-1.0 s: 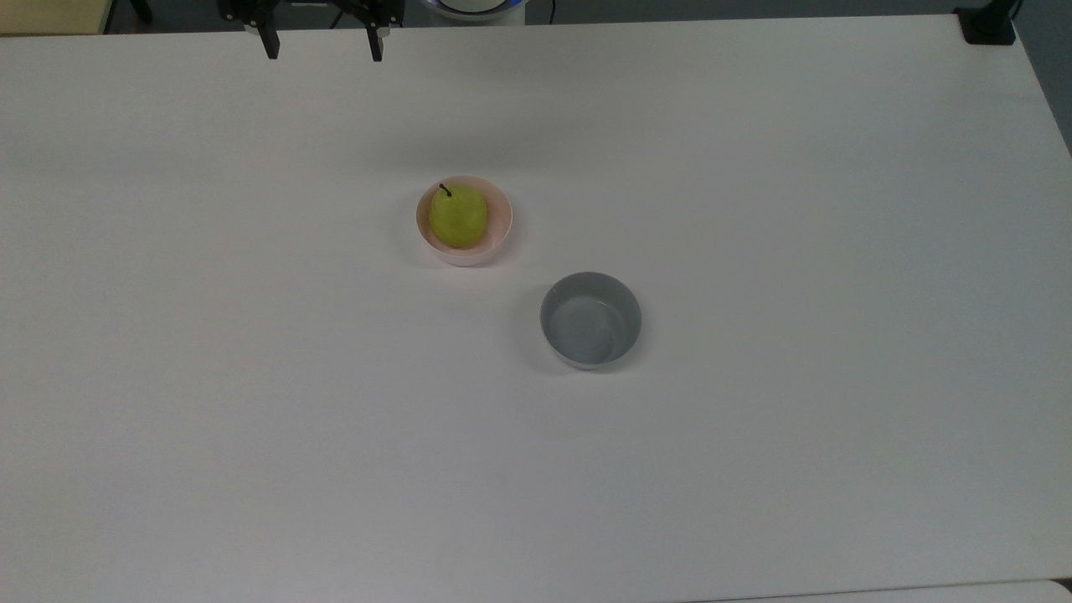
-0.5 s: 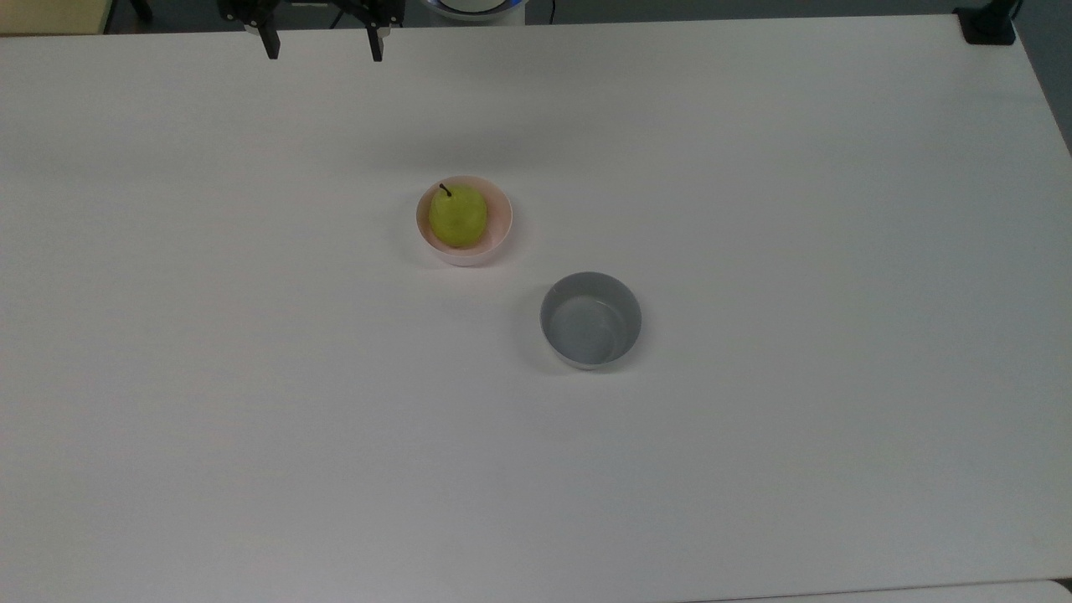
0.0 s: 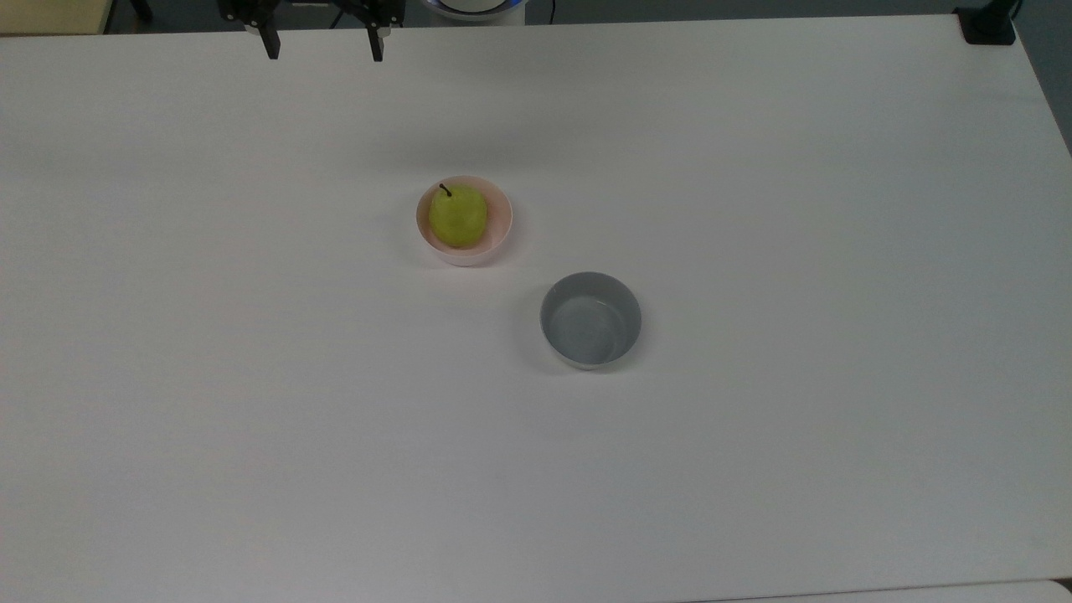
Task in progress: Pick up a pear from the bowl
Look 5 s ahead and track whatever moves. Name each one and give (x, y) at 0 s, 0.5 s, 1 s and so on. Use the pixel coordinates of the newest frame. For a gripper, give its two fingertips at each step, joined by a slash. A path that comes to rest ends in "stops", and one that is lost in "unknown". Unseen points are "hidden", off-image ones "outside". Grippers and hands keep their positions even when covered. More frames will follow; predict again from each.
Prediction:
green pear: (459, 216) (459, 216) (459, 216) (459, 216) (459, 216) (459, 216) (459, 216) (459, 216) (460, 209) (434, 181) (299, 160)
gripper: (278, 52)/(373, 58) (278, 55)/(374, 58) (296, 78)/(389, 64) (353, 128)/(436, 109) (401, 191)/(476, 171) (429, 224)/(498, 204) (431, 233)/(492, 215) (437, 234)/(485, 220) (440, 227)/(488, 214) (407, 192)/(462, 180) (274, 163)/(331, 157)

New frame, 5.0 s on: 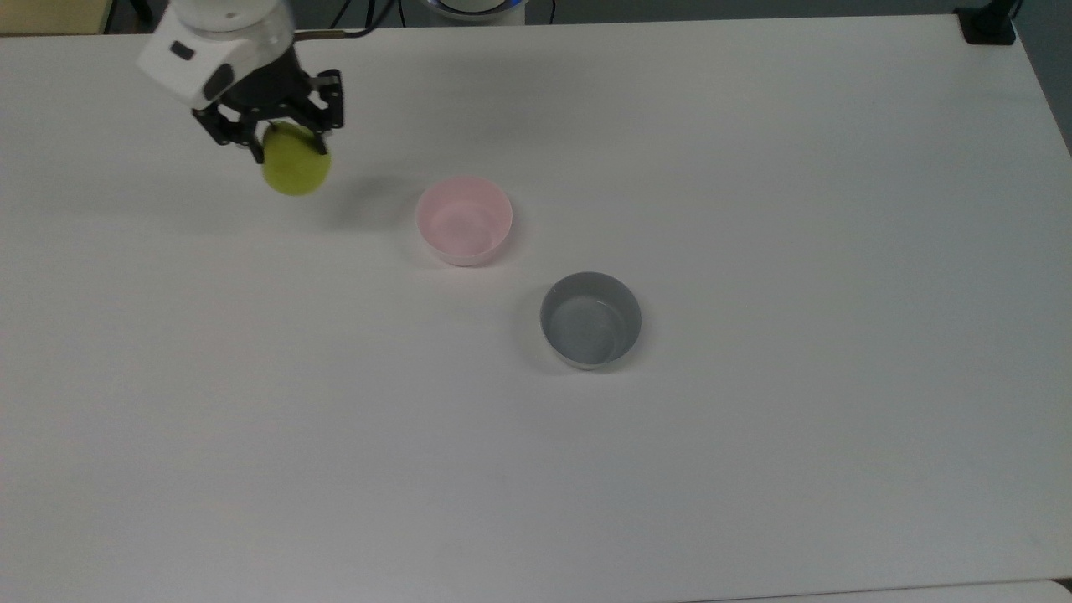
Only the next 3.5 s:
green pear: (295, 159) (237, 190) (239, 217) stops
gripper: (270, 162)/(327, 157) (209, 190)/(262, 188) (213, 218)/(264, 215) (199, 217)/(270, 215) (157, 186)/(239, 193) (208, 47)/(303, 58) (308, 32)/(405, 36) (315, 66)/(411, 67)

